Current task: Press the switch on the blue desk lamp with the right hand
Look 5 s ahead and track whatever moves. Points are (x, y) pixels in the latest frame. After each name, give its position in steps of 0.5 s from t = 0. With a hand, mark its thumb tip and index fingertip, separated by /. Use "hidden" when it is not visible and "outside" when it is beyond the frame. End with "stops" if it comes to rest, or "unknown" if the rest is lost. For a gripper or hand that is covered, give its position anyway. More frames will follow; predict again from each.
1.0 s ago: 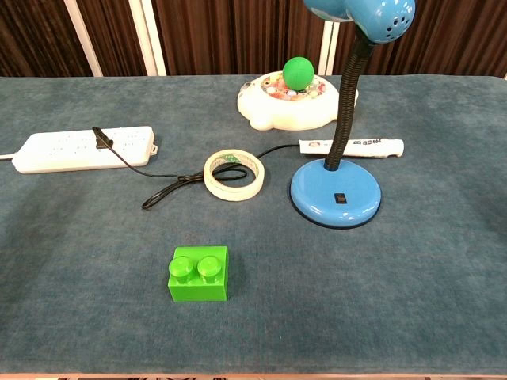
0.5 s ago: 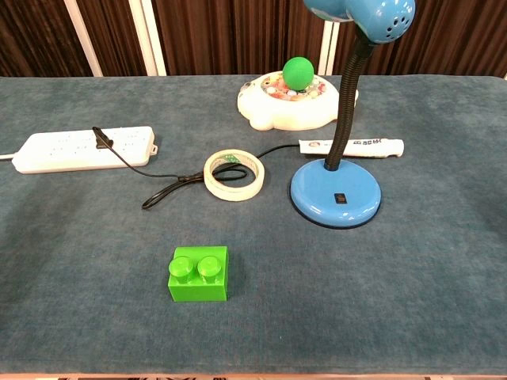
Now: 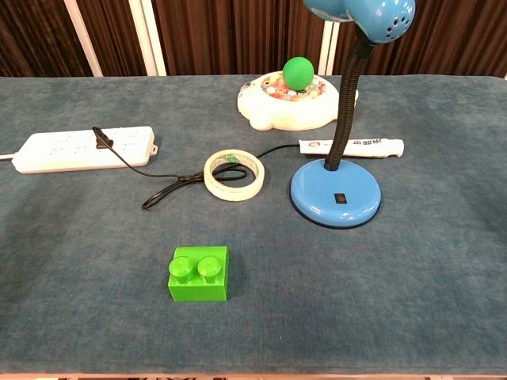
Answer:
right robot hand: outside outside (492, 200)/(464, 144) (425, 229)/(383, 181) (396, 230)/(355, 186) (377, 233)/(339, 190) (378, 239)/(336, 197) (380, 249)/(338, 200) (393, 235)/(355, 180) (440, 194)/(406, 119) outside

